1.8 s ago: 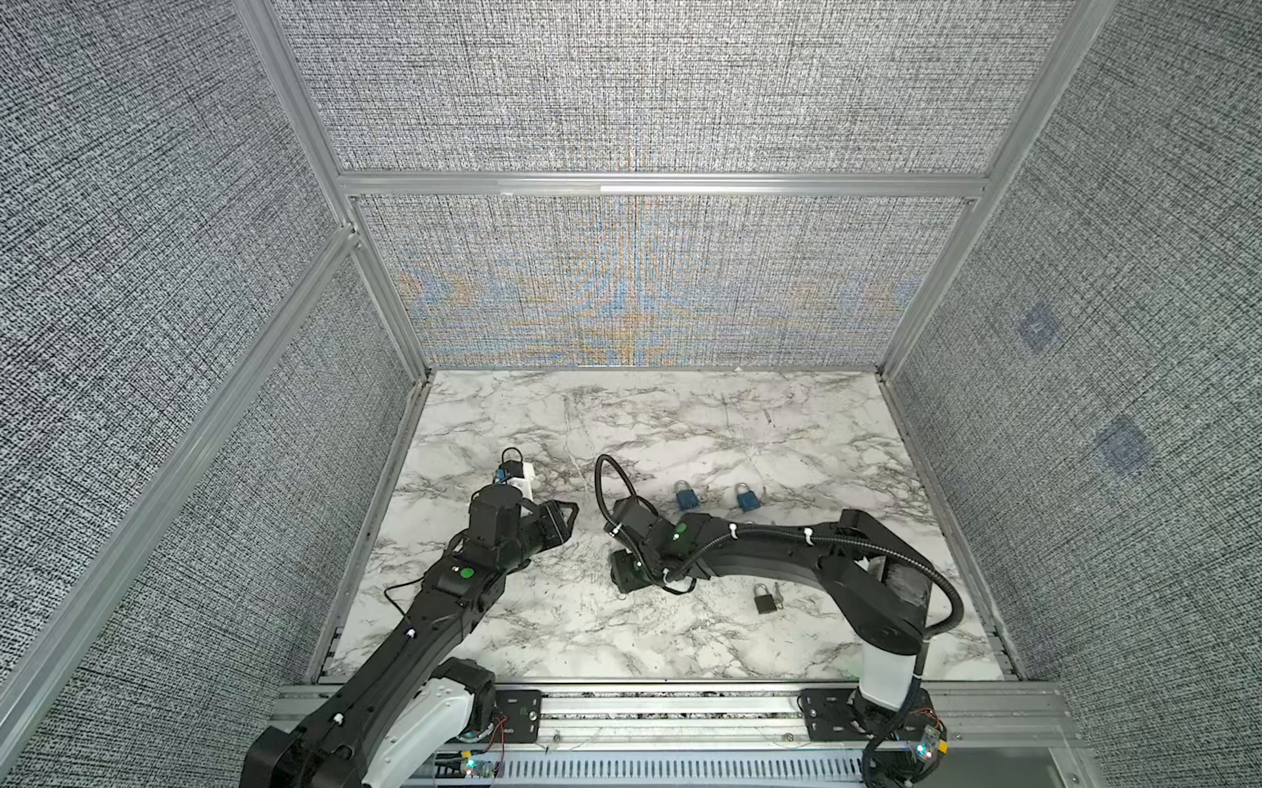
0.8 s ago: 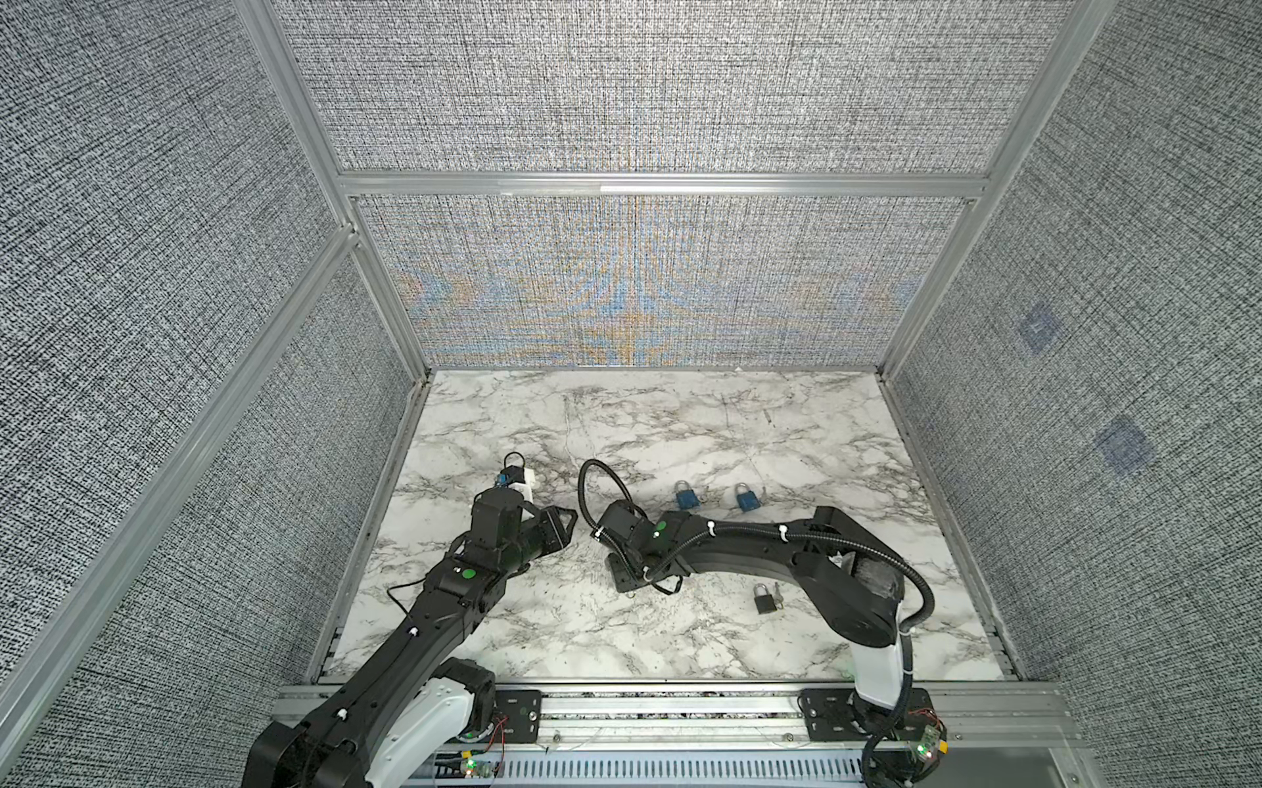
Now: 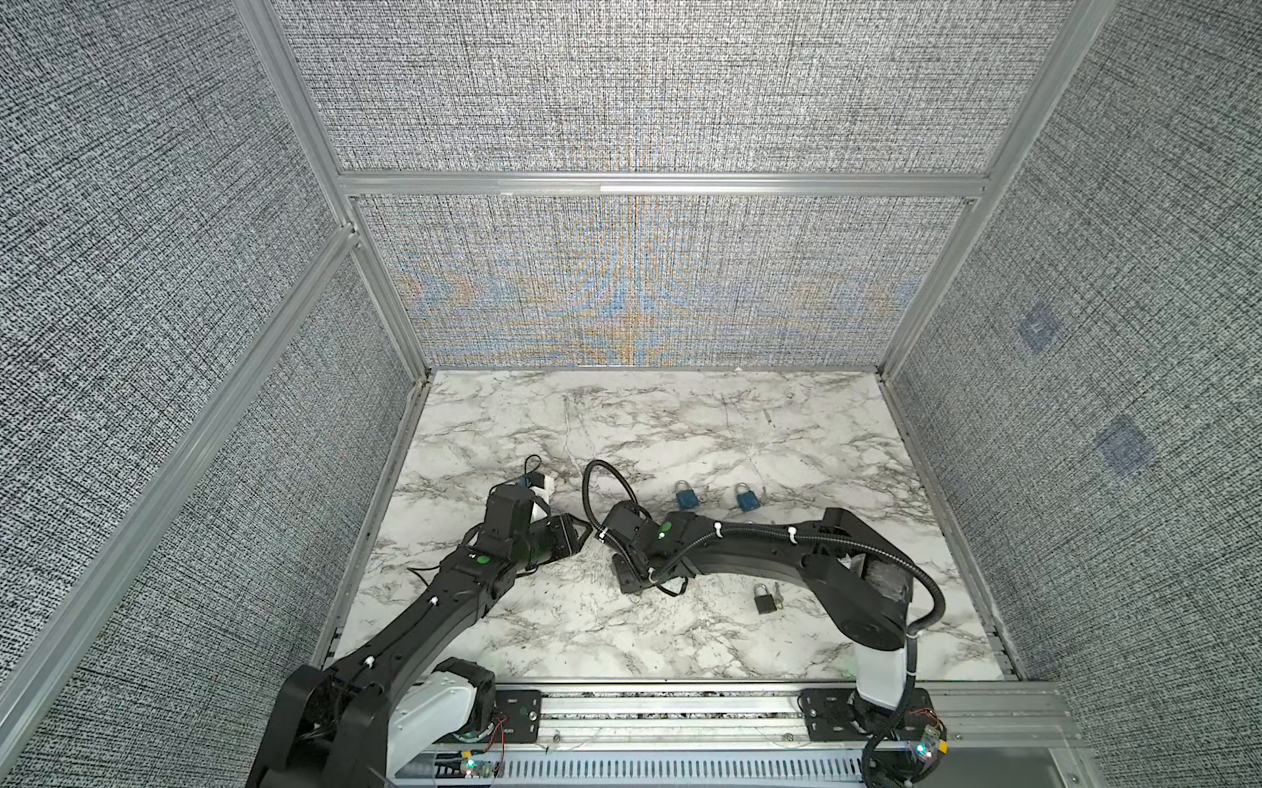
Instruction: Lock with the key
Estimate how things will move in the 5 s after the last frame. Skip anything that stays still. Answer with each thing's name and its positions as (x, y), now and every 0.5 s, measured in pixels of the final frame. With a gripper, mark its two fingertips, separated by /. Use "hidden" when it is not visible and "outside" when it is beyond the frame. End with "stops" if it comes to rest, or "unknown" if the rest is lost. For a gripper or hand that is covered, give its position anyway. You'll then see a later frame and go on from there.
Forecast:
left gripper: (594, 524)/(594, 530) (607, 528)/(607, 534) (589, 520)/(589, 525) (571, 515)/(571, 521) (570, 514)/(570, 520) (572, 515)/(572, 521) (572, 515)/(572, 521) (572, 514)/(572, 520) (573, 514)/(573, 520) (576, 515)/(576, 521) (587, 524)/(587, 530)
right gripper: (623, 591)/(613, 561) (627, 585)/(617, 556) (610, 585)/(600, 554) (595, 590)/(585, 559) (602, 597)/(591, 567) (609, 597)/(598, 567) (610, 592)/(600, 561) (613, 591)/(603, 562) (617, 592)/(607, 564) stops

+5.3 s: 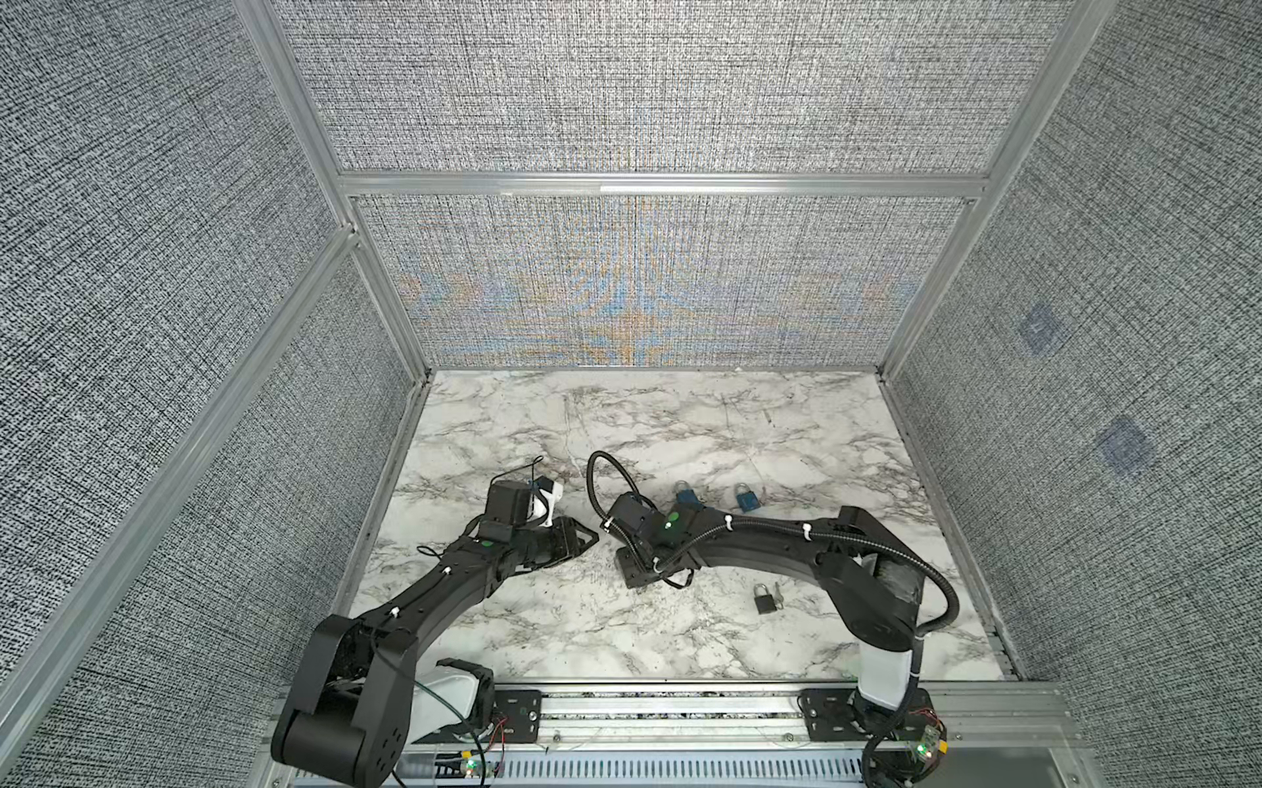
left gripper: (597, 534)/(597, 540) (612, 538)/(612, 542) (620, 540)/(620, 544) (622, 539)/(622, 544) (624, 519)/(624, 525) (624, 491)/(624, 497) (622, 482)/(622, 488) (623, 479)/(623, 485) (627, 476)/(627, 482) (630, 479)/(630, 485) (636, 487)/(636, 494)
right gripper: (629, 585)/(619, 559) (629, 578)/(621, 554) (629, 575)/(621, 551) (630, 574)/(622, 549) (630, 562)/(628, 544) (625, 536)/(633, 528) (625, 515)/(633, 507) (620, 505)/(629, 497) (624, 506)/(633, 499) (632, 514)/(639, 508) (636, 525)/(642, 519)

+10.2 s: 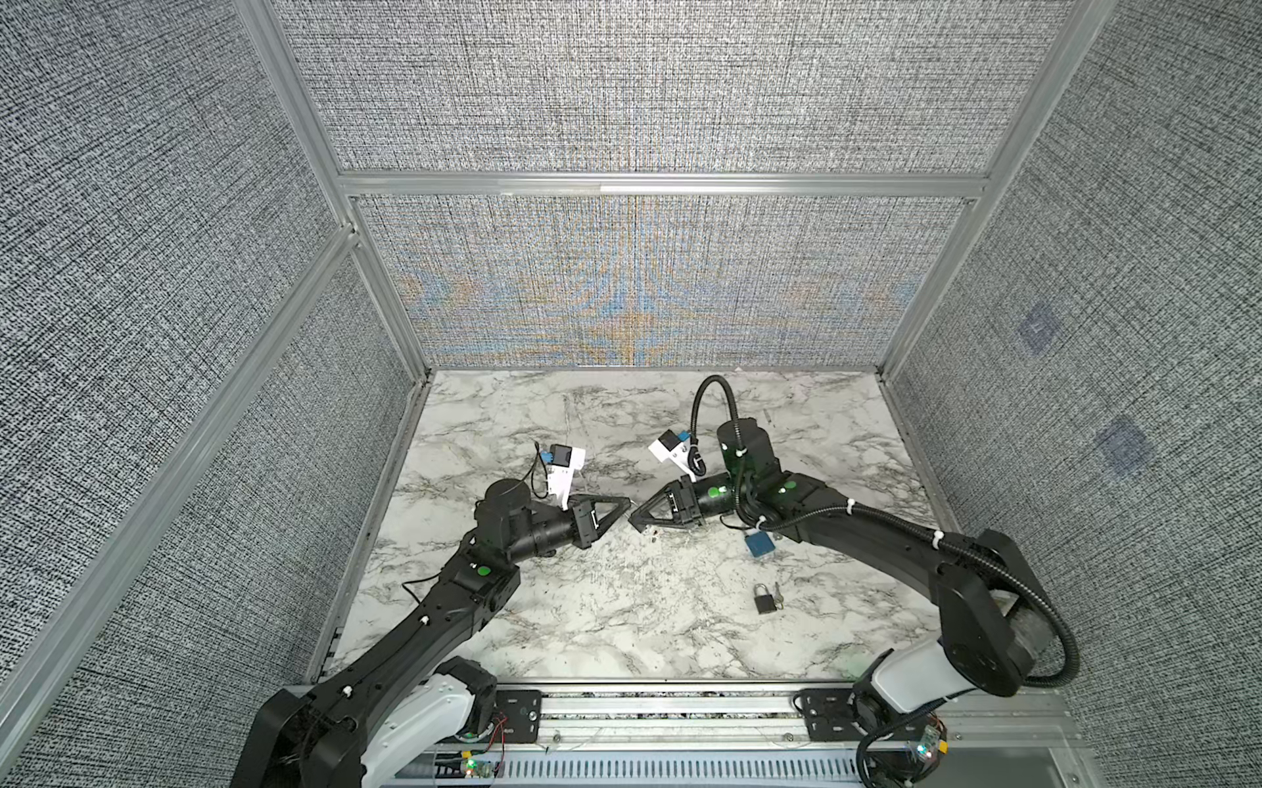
right gripper: (629, 520)/(635, 514) (626, 520)/(632, 514) (626, 514)/(632, 508) (627, 509)/(633, 503) (623, 510)/(629, 504) (623, 511)/(629, 506) (626, 512)/(632, 507) (635, 517)/(639, 512) (641, 519)/(643, 514) (643, 520)/(645, 517) (662, 522)/(664, 518)

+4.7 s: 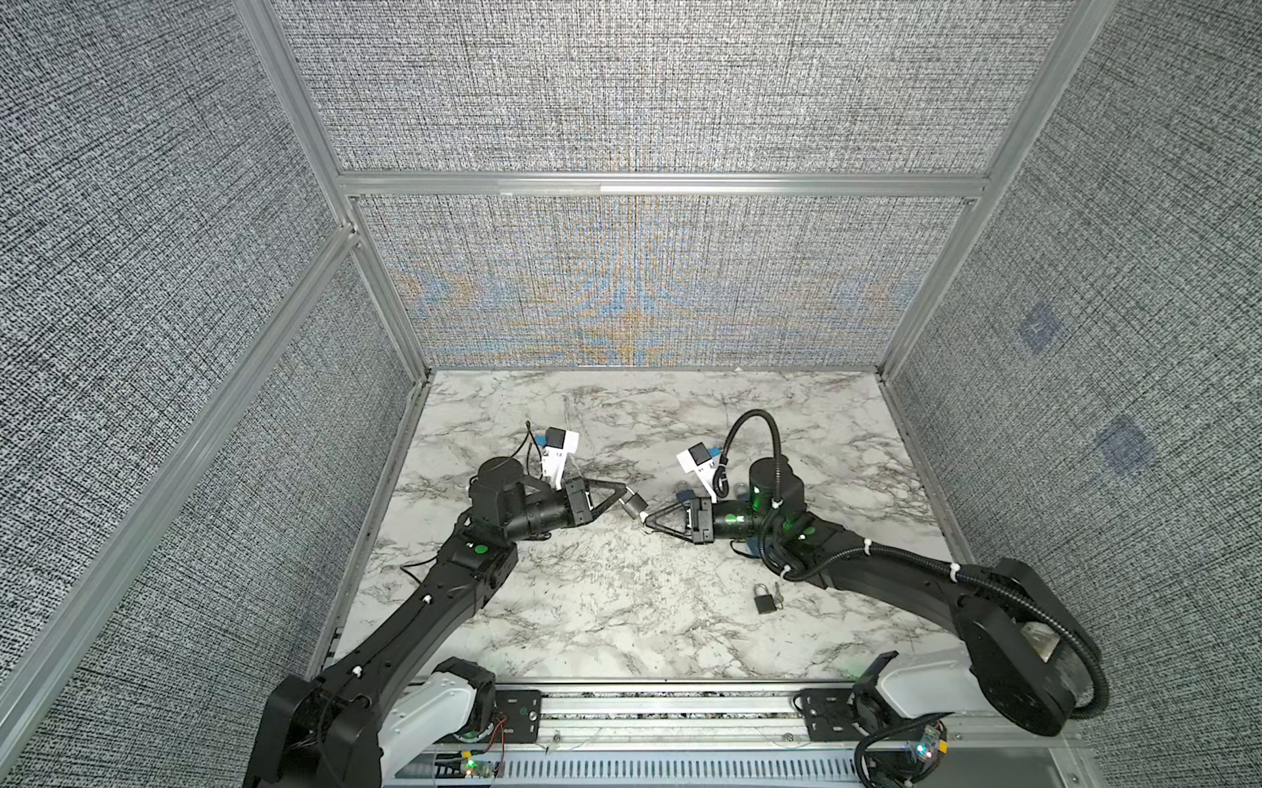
small black padlock: (633, 504) (652, 517) (671, 531) (690, 544) (694, 558) stops
small silver key: (647, 520) (675, 519) (703, 519) (732, 518) (728, 524) (730, 528) (712, 546) stops
left gripper: (627, 485)/(627, 491) (647, 499)/(646, 505) (668, 514)/(665, 519) (688, 528)/(684, 534) (694, 542)/(688, 546) (690, 538)/(684, 544) (666, 514)/(659, 526) (653, 508)/(644, 525) (642, 502)/(632, 522) (625, 480)/(622, 506) (589, 444)/(593, 478)
right gripper: (645, 522)/(647, 518) (673, 521)/(675, 517) (701, 521)/(703, 517) (730, 520)/(732, 516) (728, 526)/(730, 522) (730, 530)/(732, 526) (714, 554)/(716, 550) (708, 554)/(710, 547) (705, 547)/(708, 538) (725, 527)/(722, 509) (762, 501)/(758, 474)

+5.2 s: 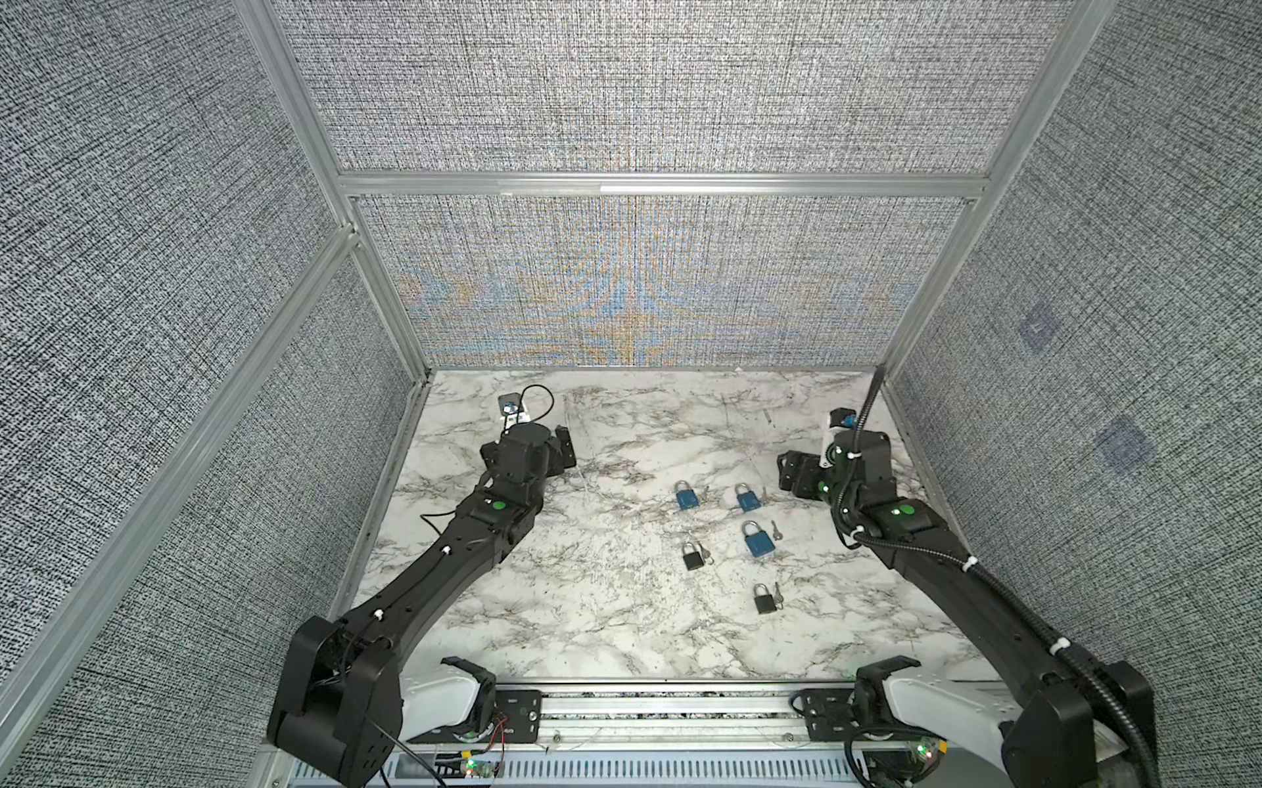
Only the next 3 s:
left gripper: (566, 427)/(574, 463) (419, 466)/(489, 447) (429, 479)/(488, 466) (442, 484)/(501, 473) (450, 477)/(507, 469) stops
right gripper: (781, 487)/(779, 457) (827, 492)/(833, 464) (839, 507)/(848, 475) (824, 511)/(830, 475) (813, 509)/(816, 471) stops

